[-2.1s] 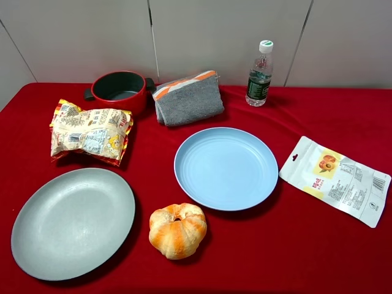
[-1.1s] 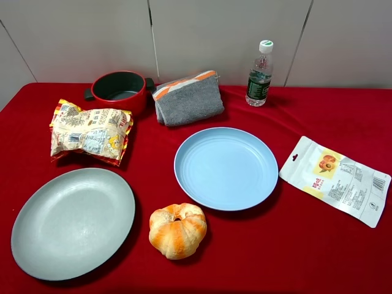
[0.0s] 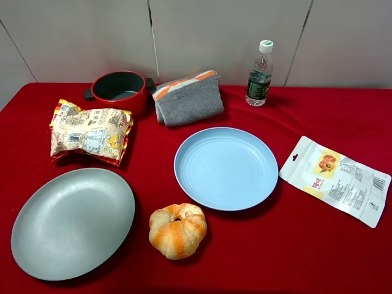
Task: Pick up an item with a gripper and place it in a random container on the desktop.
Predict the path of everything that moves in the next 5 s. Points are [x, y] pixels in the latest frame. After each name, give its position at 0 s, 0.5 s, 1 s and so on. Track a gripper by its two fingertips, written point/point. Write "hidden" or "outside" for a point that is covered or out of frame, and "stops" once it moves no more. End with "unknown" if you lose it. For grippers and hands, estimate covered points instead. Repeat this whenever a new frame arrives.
red and yellow striped snack bag: [91, 134] [91, 134] [91, 134] [91, 134] [92, 135] [92, 136] [91, 134] [90, 130] [90, 130] [88, 129] [81, 121]
black robot gripper: outside [34, 98]/[1, 86] [62, 118]/[16, 105] [86, 131]/[46, 117] [97, 135]/[59, 121] [107, 139]/[72, 125] [102, 137]/[83, 129] [97, 130]/[91, 127] [96, 130]/[90, 127] [92, 128]/[87, 125] [84, 120]/[79, 117]

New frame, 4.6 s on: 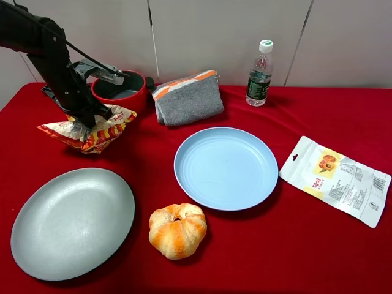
red and yellow striped snack bag: [88, 129] [79, 119] [68, 110] [58, 102] [53, 97] [56, 95] [64, 106] [62, 131] [56, 161] [58, 187] [59, 203]
black robot gripper: [91, 127]/[86, 125] [82, 118]/[77, 115] [71, 109]/[67, 106] [61, 100]/[56, 97] [54, 95]/[49, 92] [56, 92]/[50, 89] [64, 101]/[58, 98] [61, 127]/[55, 124] [53, 159]/[48, 155] [56, 186]/[50, 182] [57, 203]/[49, 199]

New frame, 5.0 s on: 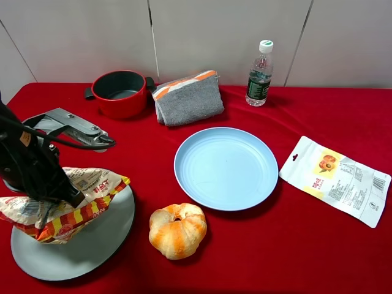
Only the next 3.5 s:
red and yellow striped snack bag: [59, 204] [68, 207] stops
black robot gripper: [58, 205]/[49, 200] [76, 202]/[40, 188] [80, 198]/[36, 181] [73, 170]/[25, 153] [67, 145]/[16, 128] outside outside outside

